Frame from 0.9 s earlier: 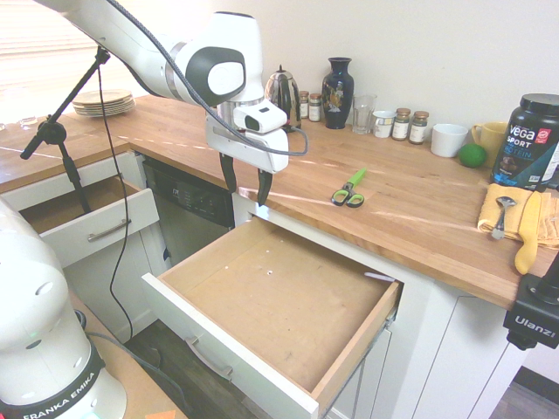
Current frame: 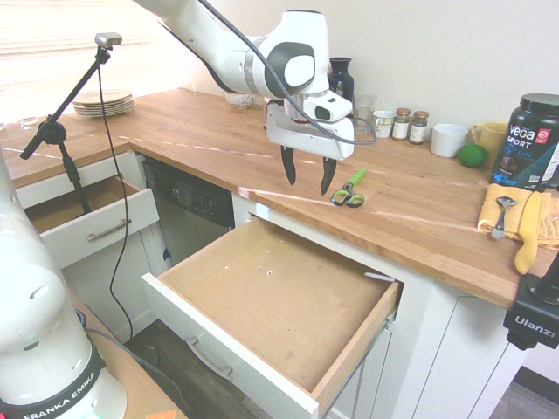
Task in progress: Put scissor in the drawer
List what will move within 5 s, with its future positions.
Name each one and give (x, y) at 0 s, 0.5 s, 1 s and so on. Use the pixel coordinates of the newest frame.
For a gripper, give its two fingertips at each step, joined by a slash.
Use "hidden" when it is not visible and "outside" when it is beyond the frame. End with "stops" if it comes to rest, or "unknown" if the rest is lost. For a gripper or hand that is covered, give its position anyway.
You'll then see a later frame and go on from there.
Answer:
green and black scissors: (350, 189) (350, 189) (350, 189) (350, 189) (349, 190) (349, 190) (348, 189) (348, 189) (348, 189) (347, 187) (343, 177)
gripper: (326, 190)/(298, 181) (351, 182)/(322, 174) (364, 186)/(335, 180) (359, 185)/(331, 178) (356, 188)/(328, 181) (358, 189)/(330, 182) (358, 192)/(331, 184) (354, 190)/(337, 186) (351, 189)/(341, 186) (347, 187)/(342, 186) (343, 173)/(338, 172)

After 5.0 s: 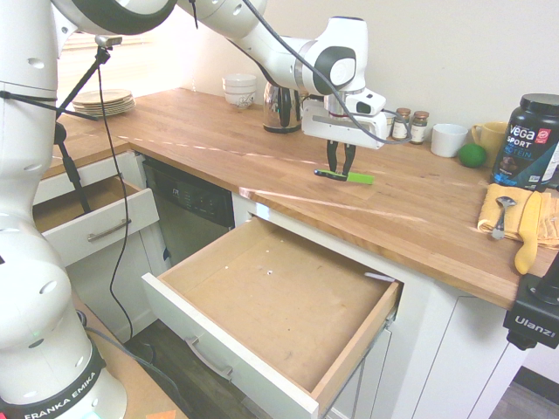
green and black scissors: (343, 177) (339, 167) (323, 161) (295, 176) (271, 194) (268, 221) (265, 248) (267, 274) (267, 290) (269, 301) (271, 298)
gripper: (343, 173)/(338, 172) (339, 164)/(333, 162) (323, 159)/(318, 158) (296, 172)/(291, 171) (264, 190)/(259, 189) (244, 212)/(240, 210) (254, 239)/(250, 237) (267, 268)/(262, 265) (267, 286)/(262, 283) (268, 295)/(263, 293) (270, 292)/(266, 289)

